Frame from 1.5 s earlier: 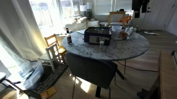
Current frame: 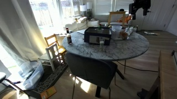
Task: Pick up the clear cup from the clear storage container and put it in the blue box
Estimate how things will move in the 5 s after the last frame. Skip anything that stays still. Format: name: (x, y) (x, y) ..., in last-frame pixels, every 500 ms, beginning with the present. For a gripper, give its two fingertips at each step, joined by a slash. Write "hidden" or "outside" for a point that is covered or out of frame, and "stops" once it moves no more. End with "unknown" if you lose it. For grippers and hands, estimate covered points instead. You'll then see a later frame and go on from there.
clear plastic cup: (116, 32) (116, 32) (116, 32) (116, 32) (116, 32) (116, 31) (116, 31) (117, 30) (118, 26) (119, 21) (115, 16)
gripper: (144, 16)/(135, 20) (136, 19)/(128, 22) (133, 19)/(126, 22) (131, 19)/(124, 21) (123, 21)/(116, 22) (118, 25)/(112, 26) (116, 28)/(112, 29) (115, 28)/(114, 28) (117, 24)/(116, 24) (118, 15)/(118, 15) (116, 10)/(116, 9)

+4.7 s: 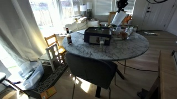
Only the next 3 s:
clear plastic cup: (119, 18) (114, 16) (108, 19) (106, 24) (106, 29) (106, 31) (105, 34)
gripper: (118, 13)/(118, 13) (114, 9)/(114, 9) (109, 11)/(109, 11) (108, 19)/(107, 18) (106, 23)/(106, 23) (106, 26)/(106, 25) (108, 27)/(105, 26)

